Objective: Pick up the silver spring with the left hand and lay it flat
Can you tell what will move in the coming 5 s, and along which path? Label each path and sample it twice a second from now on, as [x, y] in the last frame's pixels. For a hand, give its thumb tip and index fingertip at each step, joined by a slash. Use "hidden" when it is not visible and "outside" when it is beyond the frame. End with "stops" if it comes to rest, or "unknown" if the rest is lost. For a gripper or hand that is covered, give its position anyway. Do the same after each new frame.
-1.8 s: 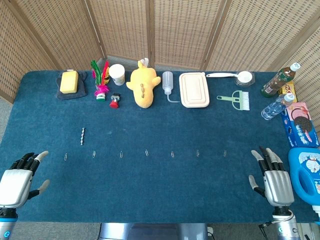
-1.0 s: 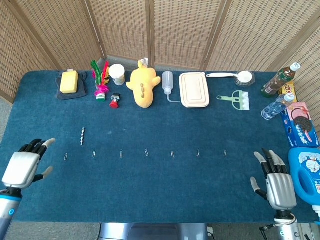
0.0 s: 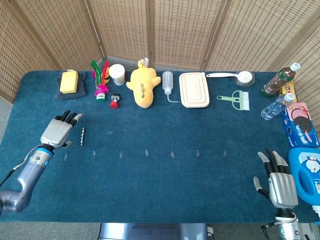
silver spring: [82, 136] [82, 136] [83, 136] [86, 135] [91, 134] stops
left robot hand: [71, 142]/[82, 115] [76, 142]/[87, 115] [81, 141]/[93, 116] [90, 138]/[100, 113] [97, 135]/[106, 112] [97, 137]/[101, 123] [96, 138]/[97, 131] [95, 138]/[97, 131] [95, 139]/[97, 132] [95, 138]/[97, 132] [95, 138]/[96, 134]
right robot hand: [255, 178]/[258, 152] [255, 178]/[259, 153] [256, 178]/[260, 153] [258, 179]/[262, 154] [259, 180]/[264, 155] [258, 181]/[263, 156] [260, 181]/[265, 156] [261, 181]/[266, 157] [261, 182]/[267, 157] stops

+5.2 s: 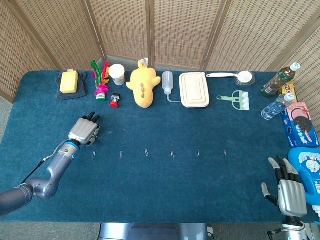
silver spring: [90, 136] [90, 136] [89, 135] [84, 132] [73, 137] [53, 151] [53, 158] [60, 157] [64, 148] [75, 139] [95, 141]
metal paper clip: hidden hidden hidden [66, 157] [66, 157] [66, 157] [66, 157] [66, 156] [68, 149] [77, 138] [91, 136]
left robot hand: [94, 139]/[95, 134] [94, 139]/[94, 136] [93, 137]/[94, 135] [89, 134]/[88, 131] [74, 140]/[73, 136] [52, 152]/[51, 149] [52, 160]/[50, 157] [58, 158]/[57, 155] [62, 150]/[61, 147] [67, 139]/[66, 136] [77, 135]/[76, 133]
right robot hand: [263, 184]/[270, 158] [263, 184]/[270, 159] [264, 185]/[270, 159] [261, 182]/[266, 157] [254, 180]/[258, 155] [252, 181]/[256, 155] [254, 181]/[258, 156] [256, 182]/[261, 156] [256, 182]/[261, 156] [256, 181]/[262, 155] [258, 181]/[264, 155]

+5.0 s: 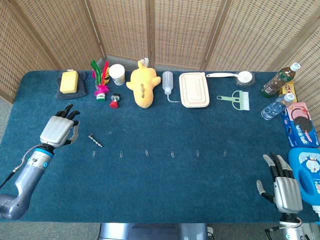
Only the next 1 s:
left robot hand: [77, 135]/[76, 133] [70, 152]/[66, 124] [46, 178]/[38, 148]
right robot hand: [258, 181]/[264, 155] [254, 176]/[259, 149] [252, 175]/[255, 148]

